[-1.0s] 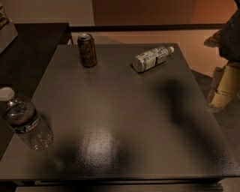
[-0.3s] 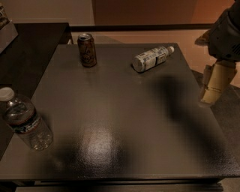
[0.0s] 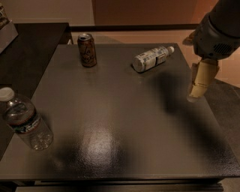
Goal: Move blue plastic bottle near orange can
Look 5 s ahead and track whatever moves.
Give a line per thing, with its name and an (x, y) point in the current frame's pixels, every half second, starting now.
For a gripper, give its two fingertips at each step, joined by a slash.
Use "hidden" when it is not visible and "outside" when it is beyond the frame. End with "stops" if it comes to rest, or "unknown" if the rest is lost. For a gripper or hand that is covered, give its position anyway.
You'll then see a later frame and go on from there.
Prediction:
plastic bottle with blue and white label: (152, 59) (152, 59) (152, 59) (152, 59) (152, 59) (152, 59) (152, 59) (151, 59) (149, 58) (138, 61) (127, 64)
robot gripper: (192, 99)/(183, 43) (178, 89)/(168, 39) (168, 78)/(155, 36) (161, 74)/(148, 36) (157, 74)/(144, 37) (156, 75)/(143, 41) (155, 75)/(143, 46) (151, 70)/(143, 51) (148, 68)/(142, 49) (138, 71)/(130, 52) (129, 73)/(119, 55)

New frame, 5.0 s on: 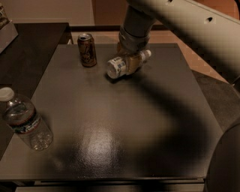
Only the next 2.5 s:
plastic bottle with blue and white label: (127, 64) (114, 70) (106, 71) (101, 69) (101, 68) (101, 67)
robot gripper: (129, 73)/(119, 55) (117, 80)/(105, 62) (110, 80)/(97, 63) (106, 78)/(93, 62) (106, 77)/(93, 61) (106, 76)/(93, 60)

